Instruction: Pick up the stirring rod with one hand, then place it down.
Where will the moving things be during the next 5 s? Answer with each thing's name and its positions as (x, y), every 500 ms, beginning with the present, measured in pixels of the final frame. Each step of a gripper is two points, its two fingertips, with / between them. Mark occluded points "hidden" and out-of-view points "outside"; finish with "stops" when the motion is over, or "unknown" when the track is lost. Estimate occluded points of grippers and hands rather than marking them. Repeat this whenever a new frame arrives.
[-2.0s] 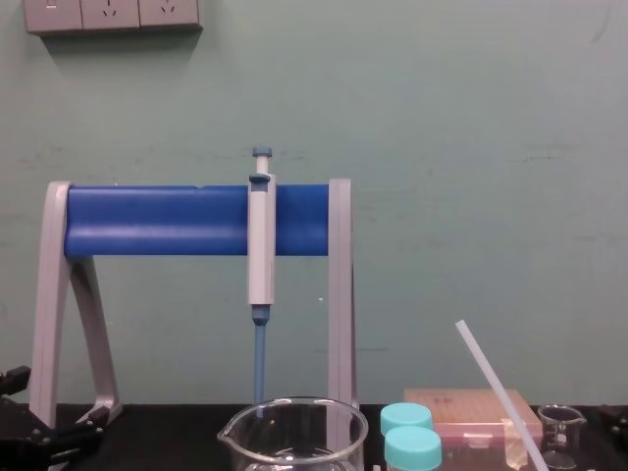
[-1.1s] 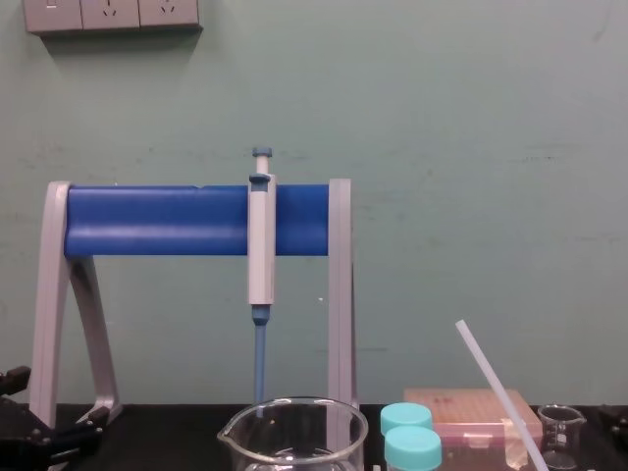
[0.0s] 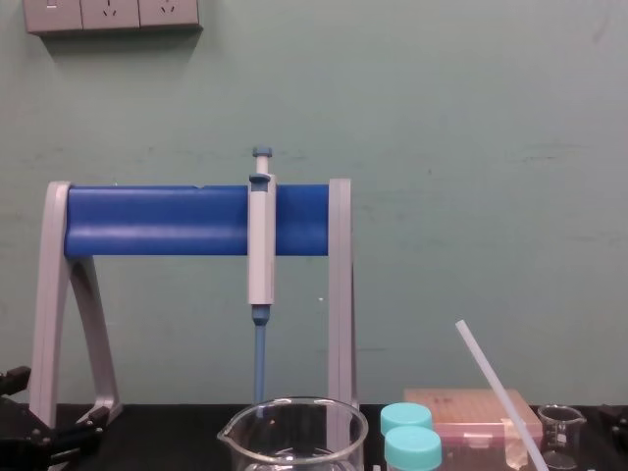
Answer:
white stirring rod: (524, 436) (524, 436) (524, 436) (524, 436) (524, 436) (524, 436) (524, 436) (524, 436) (524, 436) (530, 434) (533, 420)
right black gripper: (603, 416)/(626, 380) (606, 405)/(626, 369) (569, 326)/(626, 293) (519, 338)/(577, 304) (468, 351)/(526, 314) (438, 364)/(496, 326) (440, 379)/(496, 341) (442, 386)/(494, 351) (446, 381)/(487, 354) (463, 374)/(480, 362) (470, 355)/(478, 349)

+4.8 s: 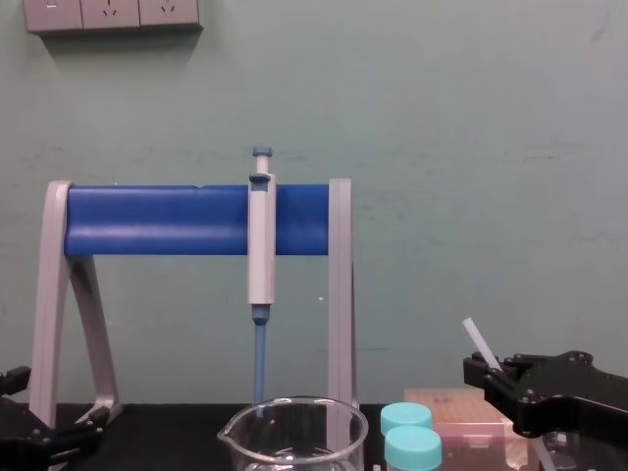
white stirring rod: (533, 434) (534, 399) (541, 360) (570, 306) (590, 285) (596, 304) stops
right black gripper: (469, 371)/(477, 365) (472, 331)/(480, 325) (482, 286)/(491, 280) (519, 227)/(529, 219) (543, 204)/(555, 195) (548, 222)/(559, 214) stops

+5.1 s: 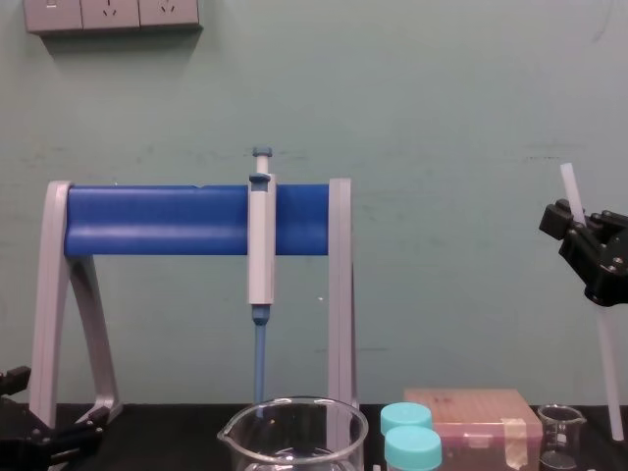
white stirring rod: (596, 301) (596, 301) (596, 302) (586, 312) (559, 335) (548, 357) (542, 386) (539, 402) (535, 408) (527, 425) (522, 435)
right black gripper: (548, 220)/(559, 211) (548, 220)/(559, 211) (548, 220)/(560, 212) (536, 228)/(548, 219) (505, 252)/(517, 242) (490, 275)/(502, 265) (483, 306)/(494, 296) (478, 324)/(488, 315) (473, 326)/(490, 311) (461, 332)/(495, 302) (454, 336)/(498, 297)

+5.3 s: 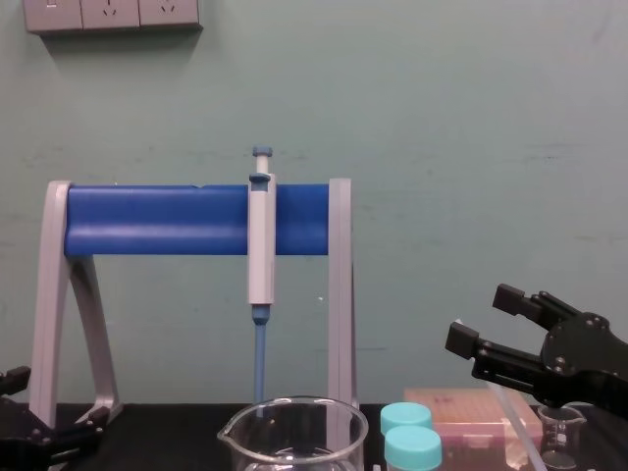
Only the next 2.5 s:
right black gripper: (453, 338)/(498, 297) (478, 279)/(534, 241) (546, 260)/(603, 228) (580, 319)/(626, 289) (569, 355)/(626, 326) (568, 355)/(626, 326)

